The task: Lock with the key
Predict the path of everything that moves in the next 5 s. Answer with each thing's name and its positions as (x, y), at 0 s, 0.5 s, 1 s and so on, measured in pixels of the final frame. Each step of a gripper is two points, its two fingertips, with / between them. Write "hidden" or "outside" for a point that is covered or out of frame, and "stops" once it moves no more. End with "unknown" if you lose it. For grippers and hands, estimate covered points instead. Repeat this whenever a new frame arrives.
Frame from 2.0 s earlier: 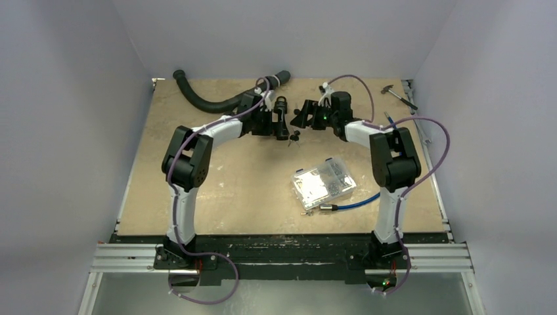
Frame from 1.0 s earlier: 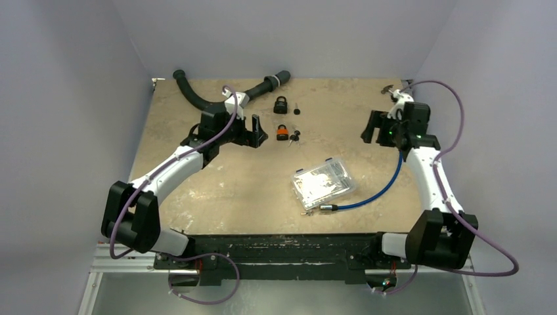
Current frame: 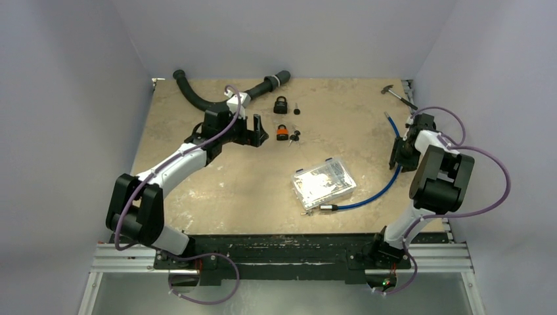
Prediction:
blue cable lock: (366, 166) (364, 166) (367, 156) (368, 144) (358, 137) (342, 141) (341, 144) (339, 141) (326, 113) (320, 93) (317, 77)
silver keys: (308, 212) (307, 212) (309, 212) (318, 210) (326, 211) (326, 216) (326, 219) (326, 214) (333, 179) (325, 155) (323, 140)
robot's left gripper: (247, 131)/(267, 136) (249, 128)/(269, 132) (250, 126)/(270, 131) (256, 115)/(274, 126) (281, 77)/(292, 104) (313, 83)/(317, 110) (323, 90)/(323, 107) (318, 89)/(318, 91) (298, 65)/(299, 67) (291, 48)/(292, 49) (286, 34)/(287, 35)
robot's right gripper: (391, 167)/(402, 170) (397, 170)/(397, 170) (401, 148)/(401, 148) (401, 128)/(401, 128) (383, 123)/(383, 123) (370, 116)/(370, 116) (358, 118)/(358, 118) (353, 117)/(355, 116) (338, 123)/(360, 107) (339, 119)/(359, 106) (343, 113)/(345, 112)

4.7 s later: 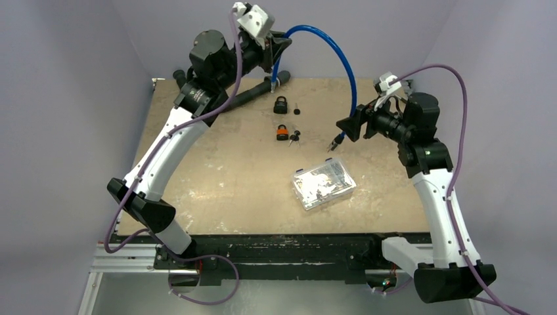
blue cable lock: (316, 84) (319, 71) (323, 68) (324, 65) (324, 64) (324, 65) (323, 69) (324, 76) (321, 81) stops
silver keys: (331, 149) (315, 132) (303, 122) (297, 117) (296, 115) (297, 118) (299, 125) (299, 128) (299, 128) (300, 129) (297, 124)
robot's left gripper: (289, 37)/(290, 38) (285, 38)/(287, 39) (296, 54)/(298, 54) (293, 47)/(294, 47) (295, 49)/(296, 49) (296, 53)/(297, 53) (293, 52)/(294, 52) (296, 67)/(297, 67) (295, 71)/(297, 71) (292, 77)/(294, 77) (279, 71)/(291, 72)
robot's right gripper: (338, 121)/(353, 112) (340, 104)/(341, 104) (336, 93)/(337, 94) (334, 90)/(335, 91) (333, 90)/(334, 91) (332, 89)/(332, 90) (330, 88)/(330, 89) (328, 95)/(328, 96) stops

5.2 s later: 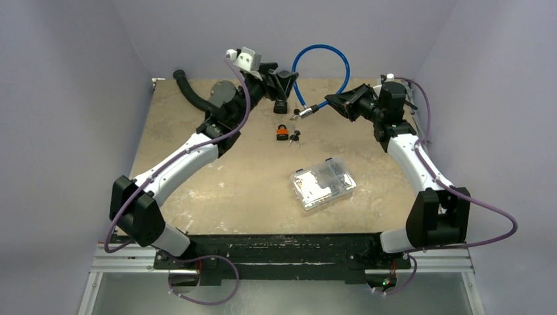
blue cable lock: (321, 80) (315, 74) (312, 74) (312, 74) (311, 76) (307, 76) (307, 74) (309, 71) (312, 67) (303, 84) (268, 122)
silver keys: (294, 120) (295, 122) (293, 125) (294, 126) (294, 128) (297, 131) (294, 132) (294, 133) (288, 136) (259, 125) (215, 96)
robot's left gripper: (278, 65)/(296, 73) (278, 88)/(290, 106) (284, 109)/(290, 121) (290, 116)/(294, 123) (297, 120)/(297, 120) (300, 124)/(300, 124) (297, 128)/(297, 130) (296, 129)/(297, 130) (291, 139)/(292, 140) (260, 120)/(261, 121) (207, 91)/(209, 91)
robot's right gripper: (327, 98)/(328, 99) (325, 94)/(326, 94) (324, 94)/(324, 95) (324, 94)/(324, 95) (323, 95)/(323, 95) (323, 94)/(323, 95) (323, 92)/(323, 93) (323, 92)/(323, 92) (326, 86)/(326, 86) (320, 102)/(321, 102) (284, 140)/(285, 140)

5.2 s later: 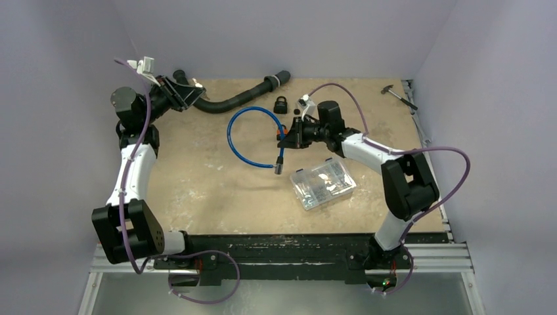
blue cable lock: (256, 138) (255, 147) (255, 153) (257, 154) stops
silver keys: (201, 89) (209, 97) (217, 104) (218, 104) (218, 104) (252, 121) (291, 141) (306, 154) (306, 158) (304, 161) (301, 164)
robot's left gripper: (202, 89)/(204, 89) (204, 98)/(206, 98) (218, 105)/(220, 106) (219, 106)/(221, 106) (219, 105)/(222, 106) (245, 109)/(247, 110) (293, 139)/(294, 141) (307, 153)/(309, 155) (306, 157)/(308, 159) (304, 160)/(306, 162) (300, 151)/(304, 161)
robot's right gripper: (279, 145)/(280, 144) (273, 154)/(274, 153) (274, 151)/(275, 150) (275, 147)/(276, 146) (268, 147)/(273, 140) (296, 115)/(309, 106) (322, 125)/(336, 121) (333, 125)/(348, 122) (333, 129)/(348, 126) stops

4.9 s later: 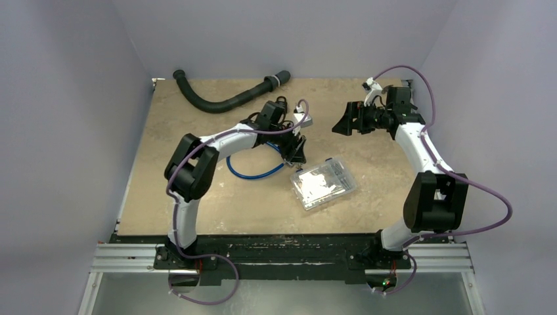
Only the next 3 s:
clear plastic parts box: (324, 184) (325, 184) (332, 183) (361, 180) (383, 178) stops
robot's left gripper: (301, 152)/(306, 161) (279, 171)/(279, 180) (289, 190)/(288, 198) (329, 182)/(328, 194) (355, 169)/(355, 189) (280, 109)/(293, 125) (199, 114)/(217, 113)
robot's right gripper: (333, 129)/(348, 126) (333, 128)/(349, 126) (352, 116)/(366, 121) (368, 108)/(382, 113) (374, 105)/(388, 111) (344, 104)/(358, 106) (320, 123)/(337, 117)

